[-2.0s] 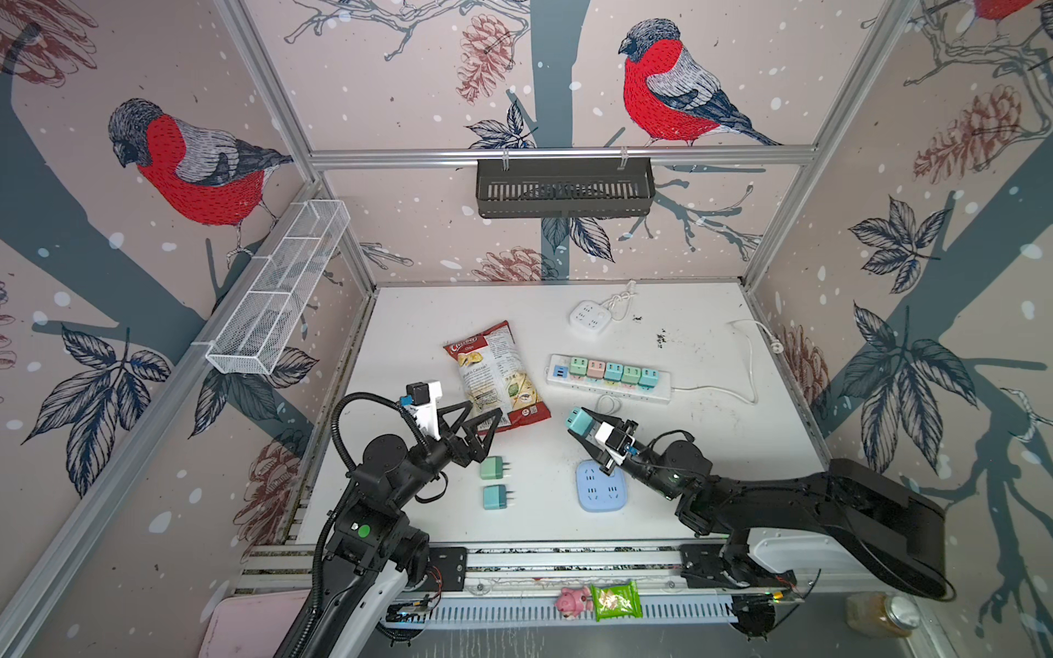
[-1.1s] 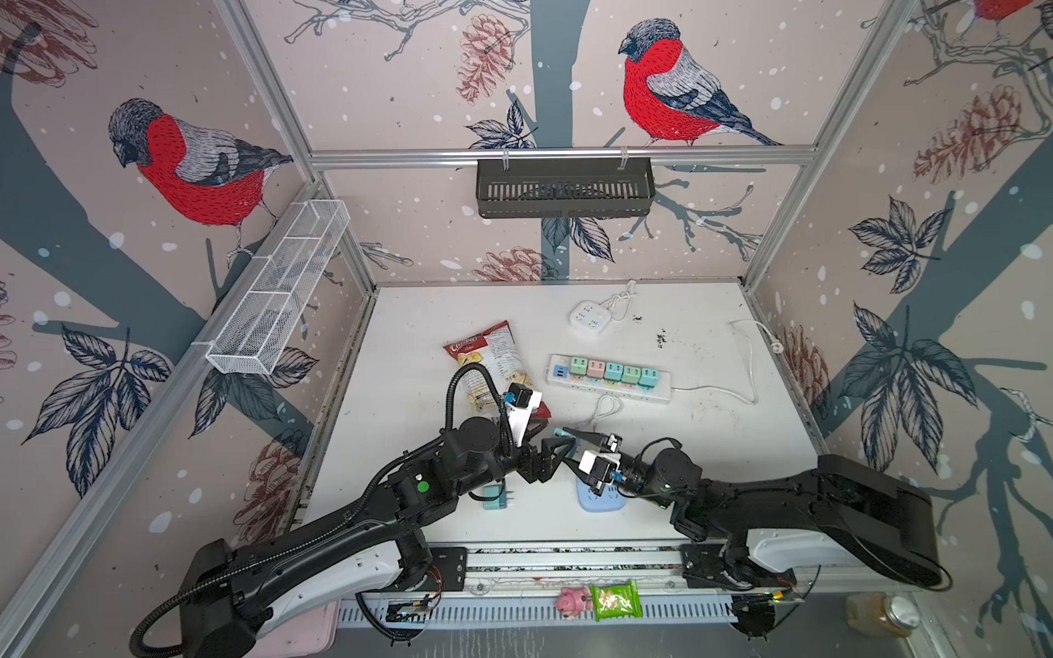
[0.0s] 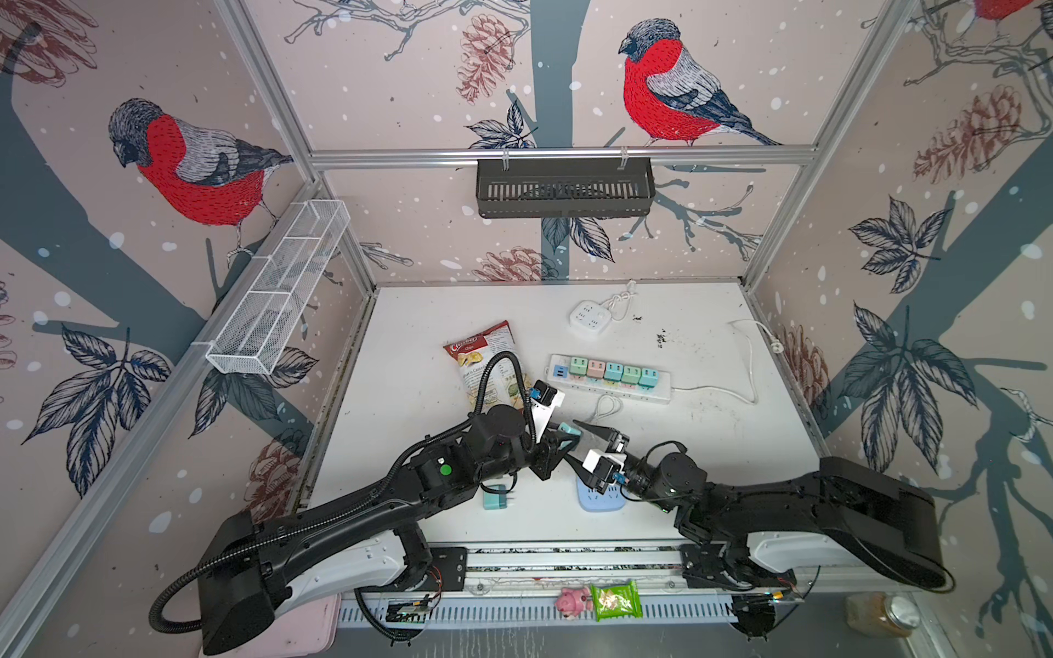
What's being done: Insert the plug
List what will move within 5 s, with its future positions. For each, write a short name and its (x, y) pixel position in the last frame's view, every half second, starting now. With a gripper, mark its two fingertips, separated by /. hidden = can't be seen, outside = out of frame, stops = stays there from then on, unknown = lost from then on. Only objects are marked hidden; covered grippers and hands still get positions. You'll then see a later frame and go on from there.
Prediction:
teal plug adapter: (568, 431) (548, 419) hidden hidden hidden hidden hidden hidden hidden hidden hidden
robot's left gripper: (568, 430)/(578, 438) (548, 414)/(559, 423) (561, 415)/(570, 426) (590, 459)/(595, 472) (619, 467)/(622, 481) (615, 471)/(619, 485) stops
robot's right gripper: (559, 451)/(574, 422) (580, 403)/(608, 371) (596, 344)/(628, 317) (609, 351)/(635, 332) (630, 347)/(655, 334) (644, 340)/(672, 330) (641, 348)/(667, 337) stops

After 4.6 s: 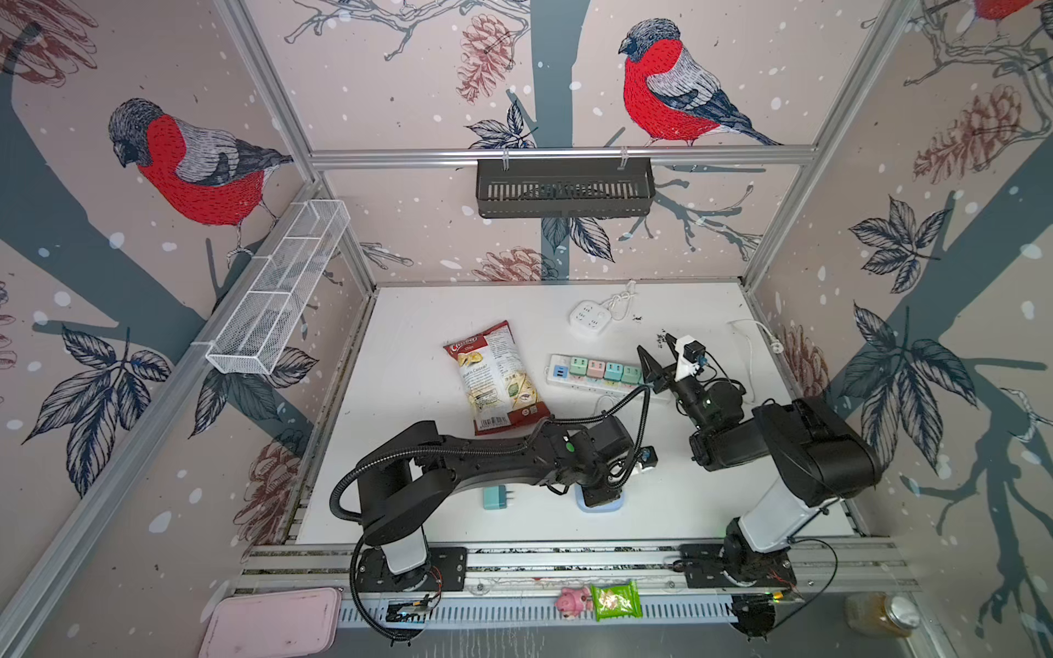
robot's left gripper: (613, 480)/(617, 494) (613, 474)/(617, 487) (599, 453)/(614, 497) (544, 411)/(575, 449) (434, 405)/(479, 406) (420, 412)/(465, 404) stops
robot's right gripper: (639, 348)/(665, 336) (638, 347)/(664, 336) (638, 347)/(664, 336) (639, 341)/(670, 329) (613, 324)/(648, 317) (617, 372)/(648, 372) (563, 489)/(585, 449) (534, 519)/(549, 477) (501, 518)/(512, 485) (491, 515)/(501, 486) (492, 513)/(500, 490)

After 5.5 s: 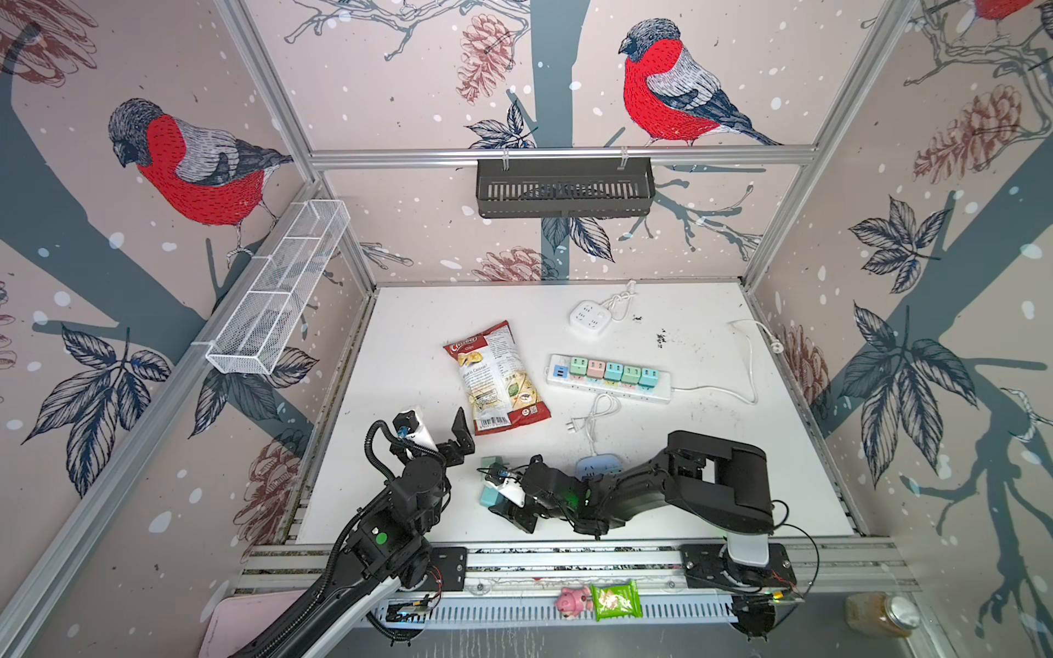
teal plug adapter: (490, 495) (545, 466) (599, 437) (638, 411) (636, 405) (638, 405) (631, 416) (619, 431) (612, 441) (606, 445) (603, 447)
robot's left gripper: (417, 420)/(460, 410) (423, 418)/(466, 410) (436, 416)/(477, 414) (474, 416)/(507, 425) (513, 423)/(539, 439) (550, 431)/(572, 454) (578, 446)/(598, 476) (590, 450)/(610, 480) (588, 436)/(611, 467) (592, 429)/(615, 455) (593, 435)/(614, 459)
robot's right gripper: (491, 511)/(498, 491) (519, 493)/(529, 473) (590, 430)/(605, 416) (627, 416)/(645, 404) (625, 414)/(642, 404) (628, 414)/(645, 404) (621, 425)/(637, 409) (608, 442)/(622, 423) (604, 450)/(618, 430) (599, 458)/(612, 438) (595, 461)/(608, 440)

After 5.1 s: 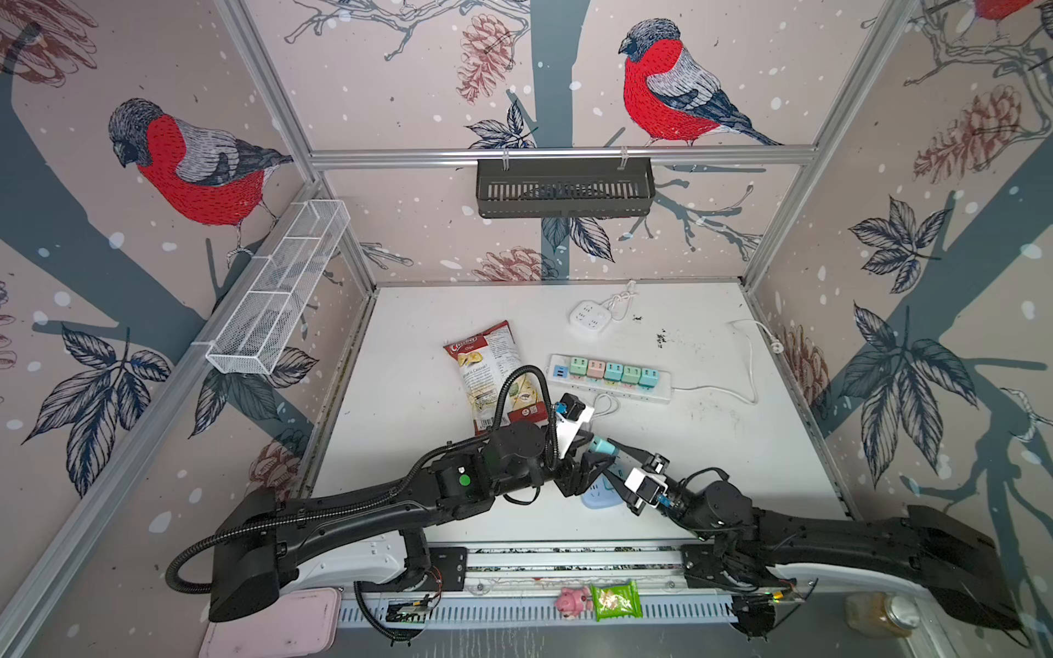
teal plug adapter: (602, 447) (602, 446) (601, 445) (590, 438) (579, 449) (588, 470) (596, 482) hidden hidden hidden hidden
robot's left gripper: (594, 436)/(614, 458) (599, 441)/(613, 456) (606, 444)/(614, 453) (578, 426)/(588, 436) (565, 434)/(574, 445) (601, 464)/(606, 477) (597, 470)/(603, 484) stops
robot's right gripper: (595, 462)/(607, 441) (593, 463)/(605, 442) (595, 459)/(608, 439) (604, 442)/(627, 416) (677, 379)/(713, 375) (663, 384)/(693, 381) stops

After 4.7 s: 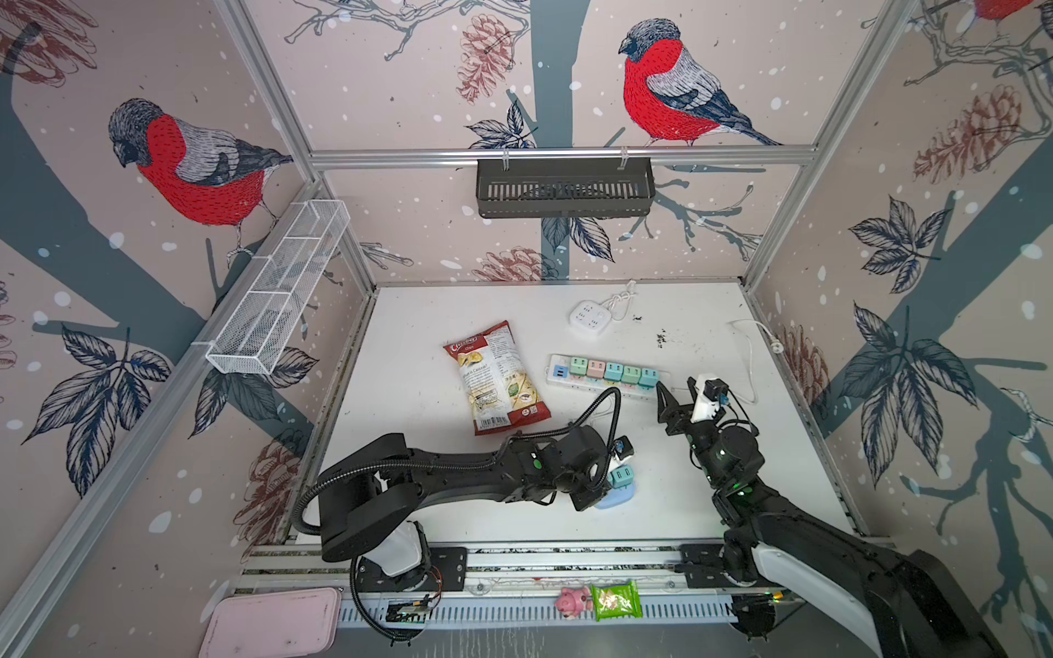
white square power socket: (589, 317) (589, 317) (589, 317) (589, 317) (589, 317) (589, 317) (587, 317) (590, 323) (593, 333) (591, 333) (582, 351)
robot's left gripper: (602, 475)/(608, 488) (602, 479)/(608, 492) (608, 484)/(614, 498) (593, 447)/(618, 495) (496, 372)/(537, 387) (483, 376)/(521, 386) (481, 378)/(520, 388) (484, 378)/(522, 388) (486, 377)/(524, 388) (477, 380)/(516, 389) (462, 380)/(501, 384)
robot's right gripper: (658, 383)/(688, 379) (658, 383)/(687, 379) (669, 378)/(704, 380) (683, 372)/(722, 382) (651, 318)/(688, 329) (603, 296)/(637, 301) (605, 297)/(637, 303) (616, 308)/(635, 310) (623, 312)/(628, 312) (601, 279)/(608, 279) (584, 291)/(592, 290)

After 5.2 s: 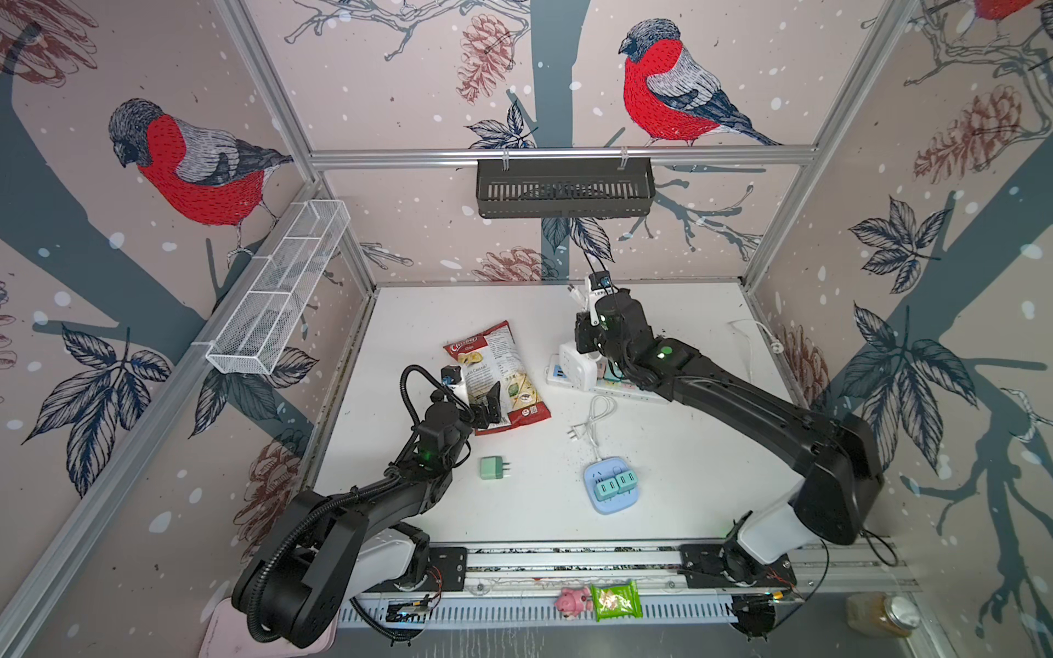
white square power socket: (577, 365) (569, 441) (556, 471) (550, 485) (549, 485) (548, 485) (548, 485) (548, 485) (548, 485) (548, 485) hidden
robot's left gripper: (458, 382)/(497, 383) (455, 382)/(494, 382) (455, 382)/(494, 382) (456, 382)/(494, 382) (455, 381)/(494, 381) (429, 393)/(469, 387) (403, 407)/(439, 388) stops
robot's right gripper: (578, 315)/(586, 314) (561, 396)/(568, 393) (549, 418)/(556, 416) (554, 422)/(561, 420) (541, 419)/(567, 412) (505, 436)/(536, 423) (476, 464)/(502, 443) (472, 481)/(492, 454) (477, 486)/(493, 464) (478, 492)/(491, 472) (489, 482)/(500, 466)

